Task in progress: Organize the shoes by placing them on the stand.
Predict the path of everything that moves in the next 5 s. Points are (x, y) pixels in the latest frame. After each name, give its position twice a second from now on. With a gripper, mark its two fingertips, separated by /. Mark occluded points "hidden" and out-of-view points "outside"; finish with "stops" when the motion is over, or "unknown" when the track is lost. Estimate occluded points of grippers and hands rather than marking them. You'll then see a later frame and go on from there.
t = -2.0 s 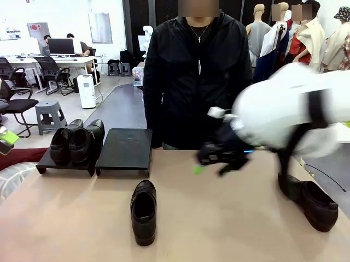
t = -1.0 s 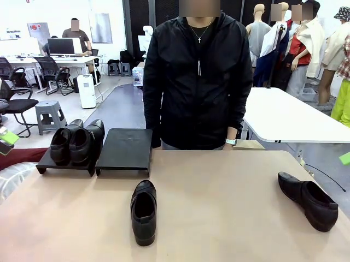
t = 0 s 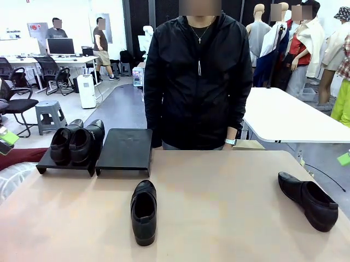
robot's left gripper: (15, 141)/(9, 150) (16, 142)/(10, 151) (95, 187)/(65, 188) (160, 215)/(125, 213) (163, 218)/(127, 216) (182, 199)/(152, 201) (174, 203)/(146, 205) (173, 211)/(147, 213) (169, 211)/(155, 212) (160, 210)/(159, 210) (162, 205)/(161, 205)

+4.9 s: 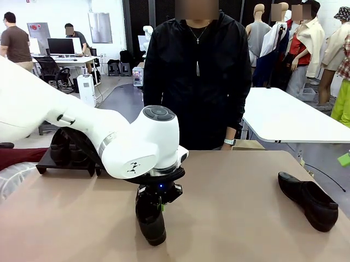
black leather shoe: (150, 212) (126, 195) (96, 179) (96, 166) (105, 126) (113, 144) (114, 144) stops
robot's left gripper: (162, 208)/(161, 208) (142, 197)/(141, 196) (108, 179)/(107, 179) (107, 169)/(105, 169) (112, 125)/(112, 125) (118, 144)/(118, 143) (122, 145)/(121, 145) (125, 146)/(118, 145) (129, 143)/(112, 139) (133, 140)/(110, 136) (99, 139)/(84, 140)

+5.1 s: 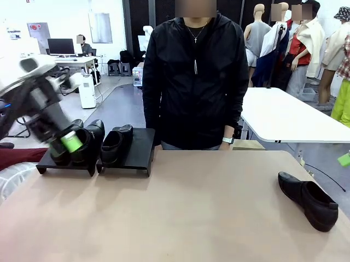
robot's left gripper: (81, 146)/(68, 149) (43, 187)/(26, 191) (43, 187)/(26, 191) (43, 187)/(26, 191) (39, 197)/(20, 201) (45, 187)/(27, 191) stops
robot's right gripper: outside/(343, 163) outside/(343, 163) outside/(343, 163) outside/(343, 163) outside/(331, 167) (322, 166)/(295, 172) (320, 174)/(294, 179) (317, 186)/(292, 189) (310, 195)/(286, 196) (309, 199)/(287, 199) (304, 199)/(293, 200)

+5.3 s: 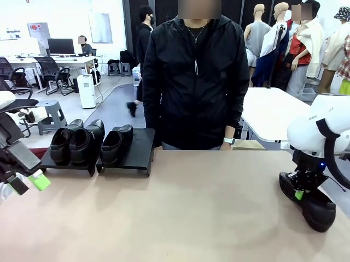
black leather shoe: (310, 202) (323, 191) (333, 184) (282, 179) (201, 184) (168, 198) (167, 210) (166, 218) stops
robot's right gripper: (302, 197)/(299, 197) (316, 181)/(315, 181) (330, 182)/(329, 182) (288, 175)/(287, 175) (181, 174)/(180, 174) (156, 196)/(155, 196) (162, 210)/(161, 209) (164, 193)/(149, 190) (252, 164)/(225, 156) (337, 163)/(314, 154) (334, 164)/(310, 156)

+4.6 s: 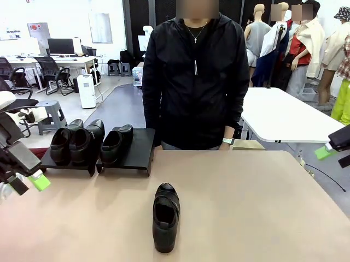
robot's left gripper: (44, 187)/(26, 191) (44, 187)/(26, 191) (44, 187)/(26, 191) (48, 188)/(28, 192) (144, 213)/(110, 220) (167, 206)/(134, 216) (166, 215)/(133, 221) (168, 216)/(139, 217) (168, 222)/(143, 222) (163, 221)/(152, 222) (158, 214)/(157, 214)
robot's right gripper: (341, 165)/(318, 155) (334, 164)/(310, 156) stops

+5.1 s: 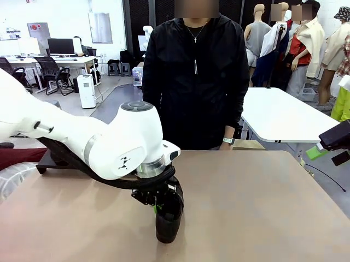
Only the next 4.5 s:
black leather shoe: (170, 208) (175, 182) (159, 165) (150, 149) (142, 133) (142, 136) (143, 138) (143, 140) (141, 144) (141, 144)
robot's left gripper: (159, 210)/(158, 210) (161, 187)/(160, 187) (149, 183)/(148, 183) (148, 181)/(147, 181) (132, 140)/(131, 140) (128, 138)/(127, 138) (130, 139)/(130, 139) (132, 144)/(130, 144) (138, 145)/(127, 146) (144, 131)/(123, 134)

